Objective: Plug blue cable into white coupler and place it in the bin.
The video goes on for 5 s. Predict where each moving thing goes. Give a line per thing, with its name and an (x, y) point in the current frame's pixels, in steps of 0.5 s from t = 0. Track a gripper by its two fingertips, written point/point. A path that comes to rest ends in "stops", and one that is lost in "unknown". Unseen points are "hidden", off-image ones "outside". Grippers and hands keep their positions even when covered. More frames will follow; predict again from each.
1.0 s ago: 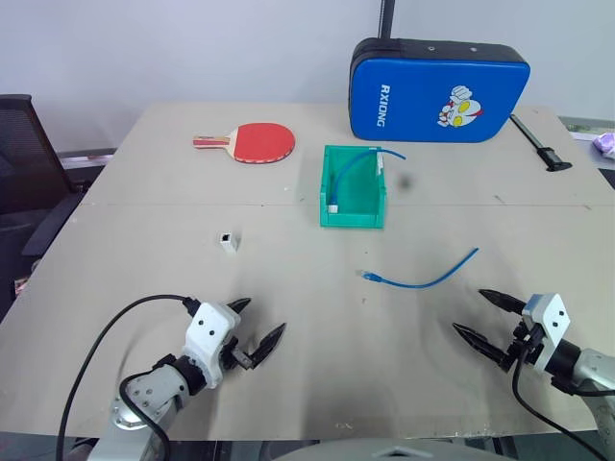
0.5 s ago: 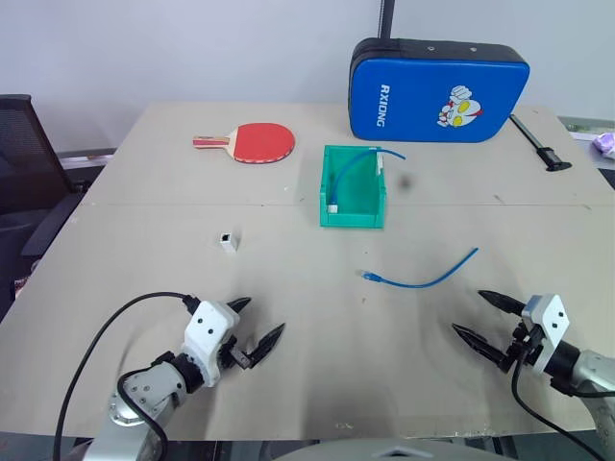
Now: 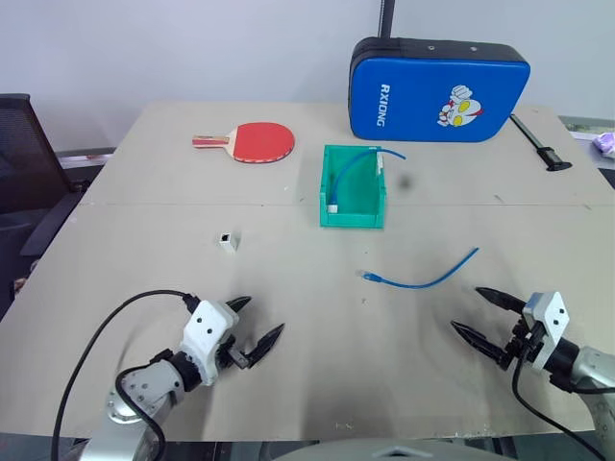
blue network cable: (425, 283) (430, 287) (430, 287) (433, 268) (441, 221) (436, 221) (438, 222) (445, 217) (459, 197) (449, 188) (437, 180)
white coupler: (229, 242) hidden (232, 242) (230, 242) (226, 242) (229, 242) (229, 242) (229, 242) hidden (229, 242) (243, 232)
left gripper: (252, 297)/(284, 323) (336, 235)/(347, 276) (369, 262)/(367, 291) (384, 267)/(382, 277) (406, 243)/(406, 247) (405, 244)/(405, 248) (409, 244)/(409, 248) (387, 238)/(395, 247) (274, 206)/(314, 225) (219, 241)/(265, 245) (230, 234)/(263, 235)
right gripper: (451, 321)/(475, 288) (439, 323)/(457, 281) (436, 324)/(457, 286) (430, 313)/(450, 281) (414, 282)/(428, 264) (409, 250)/(413, 236) (405, 236)/(407, 230) (406, 232)/(409, 228) (414, 213)/(418, 208) (403, 205)/(408, 200) (385, 202)/(392, 197)

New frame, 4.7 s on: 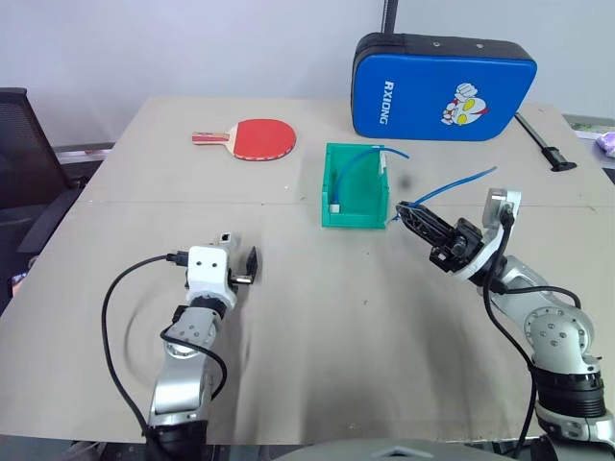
blue network cable: (441, 189) (434, 174) (424, 146) (414, 122) (414, 130) (411, 135) (408, 140) (406, 134) (408, 126) (413, 118) (389, 137)
white coupler: (229, 242) (252, 225) (291, 200) (328, 180) (327, 187) (326, 190) (326, 193) (325, 187) (331, 181) (345, 177) (345, 186)
left gripper: (210, 246)/(255, 246) (242, 225)/(268, 227) (286, 196)/(301, 202) (323, 175)/(338, 183) (322, 183)/(338, 191) (322, 186)/(337, 194) (323, 189)/(337, 196) (322, 182)/(336, 191) (314, 172)/(334, 186) (285, 164)/(318, 186) (271, 200)/(303, 220)
right gripper: (396, 206)/(402, 202) (377, 200)/(385, 194) (350, 180)/(358, 172) (326, 161)/(334, 152) (327, 172)/(335, 163) (328, 178)/(335, 169) (329, 184)/(336, 175) (328, 177)/(335, 169) (332, 168)/(339, 160) (341, 163)/(349, 156) (374, 181)/(391, 167)

